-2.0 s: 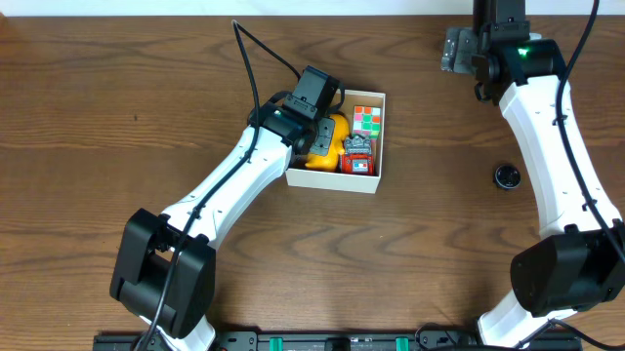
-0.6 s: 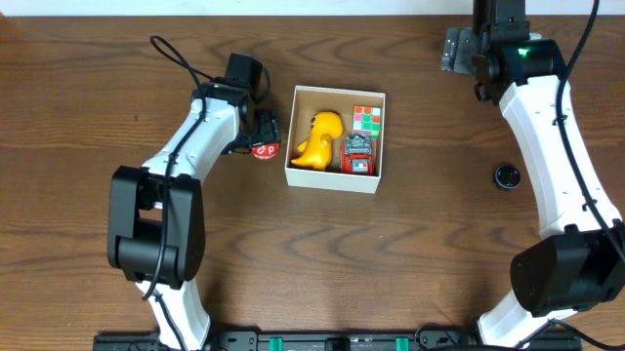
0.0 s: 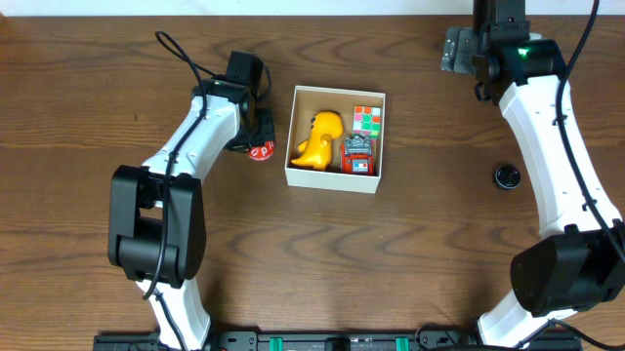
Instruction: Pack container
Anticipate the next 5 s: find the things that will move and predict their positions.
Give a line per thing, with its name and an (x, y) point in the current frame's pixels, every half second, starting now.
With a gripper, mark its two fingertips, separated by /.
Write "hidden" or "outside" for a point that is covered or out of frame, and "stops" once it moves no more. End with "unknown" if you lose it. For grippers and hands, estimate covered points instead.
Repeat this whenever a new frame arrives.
red many-sided die: (261, 147) (209, 117) (129, 75) (31, 44) (40, 30) (74, 26) (89, 33) hidden (72, 60) (80, 60) (93, 59)
robot's left gripper: (254, 139)/(256, 138) (257, 77)/(259, 77) (327, 90)/(328, 91) (226, 70)/(264, 73) (138, 85)/(179, 68) (125, 74)/(167, 57) (119, 76)/(162, 59) (67, 64)/(110, 44) (25, 72)/(62, 53) (29, 63)/(61, 48) (55, 66)/(85, 53)

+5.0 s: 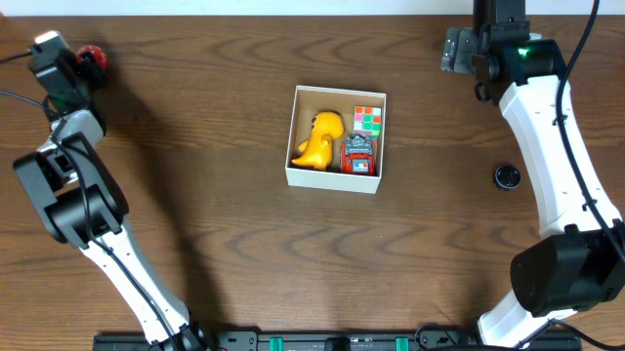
red many-sided die: (93, 59) (94, 50) (96, 41) (98, 34) (96, 37) stops
robot's left gripper: (55, 66)/(85, 53) (68, 49)/(97, 38) (95, 63)/(100, 61) (72, 60)/(110, 46) (58, 31)/(98, 18) (57, 29)/(97, 16) (63, 23)/(104, 10) (61, 24)/(101, 11) (73, 40)/(112, 26) (66, 31)/(105, 17) (72, 32)/(103, 21)

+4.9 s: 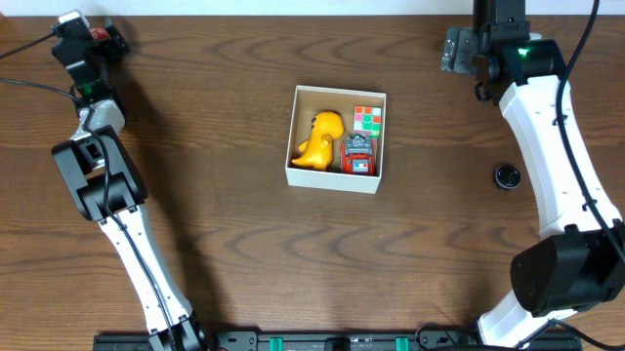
red many-sided die: (99, 40) (99, 40) (99, 40) (101, 42) (101, 48) (103, 55) (109, 55) (119, 45) hidden hidden (94, 26)
robot's left gripper: (67, 32)/(106, 19) (84, 27)/(90, 24) (87, 25)/(88, 24) (87, 32)/(88, 31) (88, 42)/(89, 41) (93, 55)/(93, 55) (84, 65)/(106, 55) (81, 60)/(106, 48) (90, 23)/(116, 13) (71, 12)/(104, 2) (72, 21)/(105, 11)

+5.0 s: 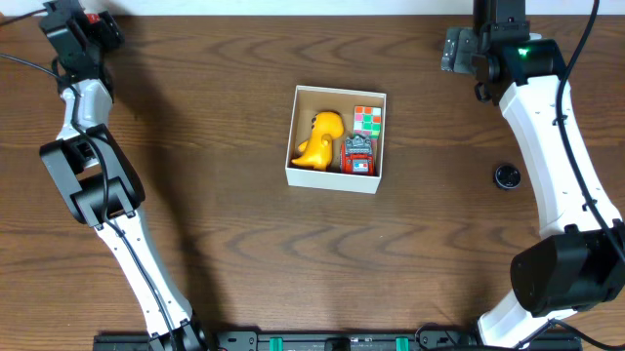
red many-sided die: (94, 26) (99, 28) (103, 31) (111, 37) (109, 36) (107, 36) (104, 35) (93, 22) (100, 9) (176, 38) (252, 67)
robot's left gripper: (72, 21)/(105, 11) (80, 35)/(115, 27) (83, 37)/(118, 29) (90, 43)/(125, 36) (86, 35)/(123, 28) (89, 39)/(128, 31) (95, 40)/(118, 34) (88, 32)/(94, 30) outside (124, 5)/(131, 1) (257, 77)/(265, 74)

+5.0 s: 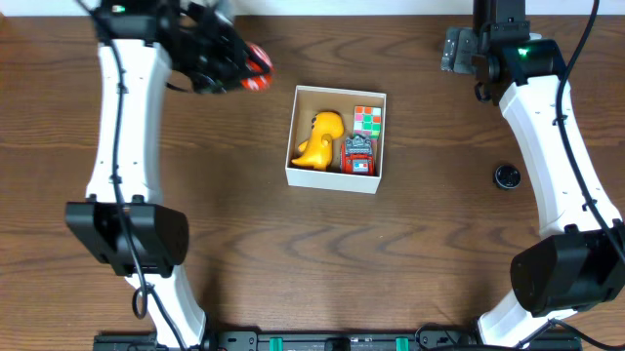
red many-sided die: (252, 67) (294, 108) (298, 122) (302, 137) (306, 140) (308, 133) stops
robot's left gripper: (257, 77)/(265, 74) (290, 110)/(300, 112) (298, 131)/(308, 134) (291, 136)/(314, 143) (287, 134)/(319, 144) (298, 122)/(330, 133) (227, 52)/(274, 62) (104, 55)/(156, 48) (79, 71)/(133, 61) stops
robot's right gripper: (460, 44)/(515, 50) (460, 44)/(515, 50) (459, 44)/(515, 50) (460, 44)/(515, 50) (460, 44)/(515, 50) (460, 44)/(515, 50) (460, 44)/(515, 50) (460, 44)/(515, 50) (477, 103)/(530, 108) (481, 148)/(529, 153) (483, 148)/(530, 152)

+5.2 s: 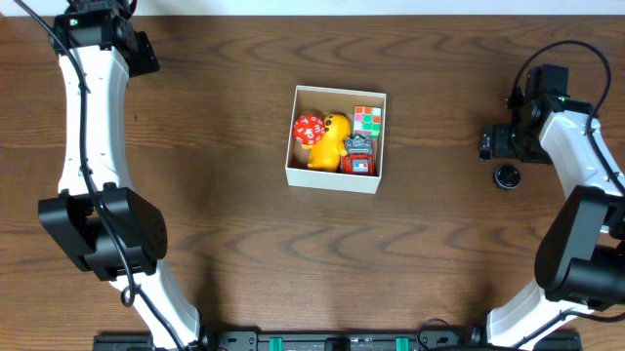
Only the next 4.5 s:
small black round cap: (507, 176) (507, 176) (502, 178) (499, 161) (498, 133) (497, 131) (497, 131) (496, 131) (495, 131) (490, 121)
robot's right gripper: (487, 150)/(534, 154) (479, 170)/(522, 173) (486, 176)/(514, 177) (487, 174)/(514, 176) (468, 121)/(494, 118) (466, 106)/(514, 104) (484, 116)/(529, 119) (476, 124)/(519, 126) (478, 131)/(507, 132) (482, 132)/(505, 132)

